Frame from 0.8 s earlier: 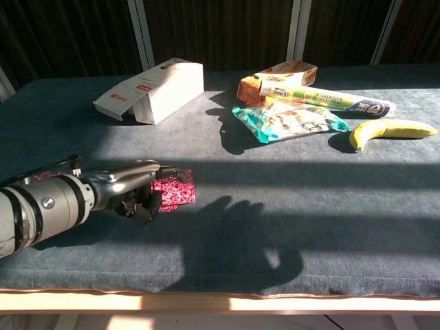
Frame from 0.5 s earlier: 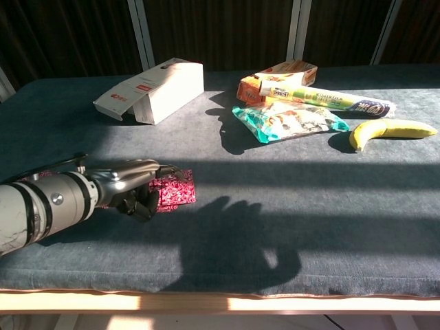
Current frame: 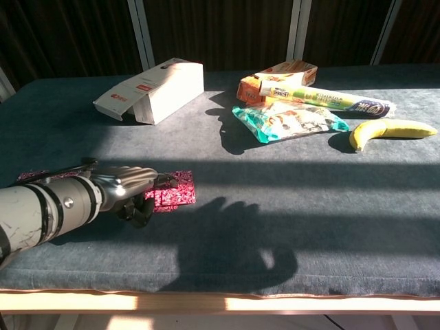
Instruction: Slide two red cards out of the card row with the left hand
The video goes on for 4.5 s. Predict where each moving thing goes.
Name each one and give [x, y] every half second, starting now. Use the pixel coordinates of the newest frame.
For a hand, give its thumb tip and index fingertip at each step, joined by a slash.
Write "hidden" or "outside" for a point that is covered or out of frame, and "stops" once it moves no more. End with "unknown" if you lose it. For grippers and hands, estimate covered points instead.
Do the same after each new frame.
red patterned playing card: [178, 188] [194, 209] [202, 238] [203, 252] stops
red patterned playing card: [170, 187] [170, 187] [171, 188] [172, 189] [173, 191] [185, 196] [207, 200] [224, 205] stops
left robot hand: [142, 224]/[177, 185] [147, 248]/[190, 207] [150, 251]/[197, 214] [142, 228]/[182, 192] [135, 218]/[170, 183] [145, 224]/[179, 189] [166, 231]/[199, 195] [185, 231]/[220, 191] [113, 193]/[172, 134] outside

